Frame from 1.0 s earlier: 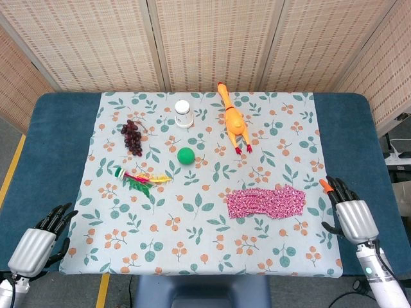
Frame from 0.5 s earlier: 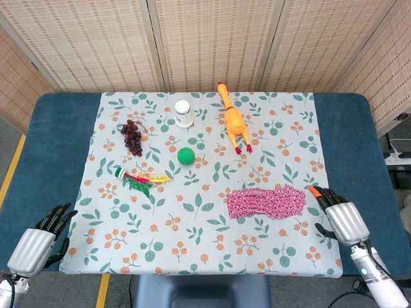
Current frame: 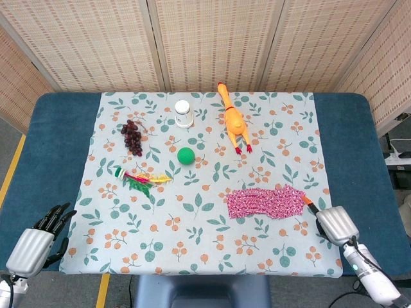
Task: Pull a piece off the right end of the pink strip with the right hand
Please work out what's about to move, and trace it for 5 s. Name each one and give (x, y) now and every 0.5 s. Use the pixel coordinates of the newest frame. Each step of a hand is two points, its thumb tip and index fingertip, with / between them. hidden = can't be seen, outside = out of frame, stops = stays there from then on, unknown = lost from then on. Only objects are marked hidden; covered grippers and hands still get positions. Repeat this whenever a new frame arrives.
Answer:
pink patterned card: (295, 202) (295, 202) (297, 202) (301, 205) (310, 211) (318, 230) (326, 245) stops
pink patterned card: (288, 197) (288, 197) (288, 197) (288, 197) (288, 197) (288, 197) (288, 197) (288, 197) (289, 196) (299, 194) (309, 191)
right robot hand: (317, 221)/(302, 196) (310, 219)/(296, 198) (311, 221)/(297, 200) (315, 222)/(302, 203) (323, 228)/(310, 210) (326, 234)/(317, 222) (322, 227)/(313, 215) (310, 221)/(294, 201) (308, 217)/(293, 198) (315, 212)/(303, 193) (324, 208)/(313, 189)

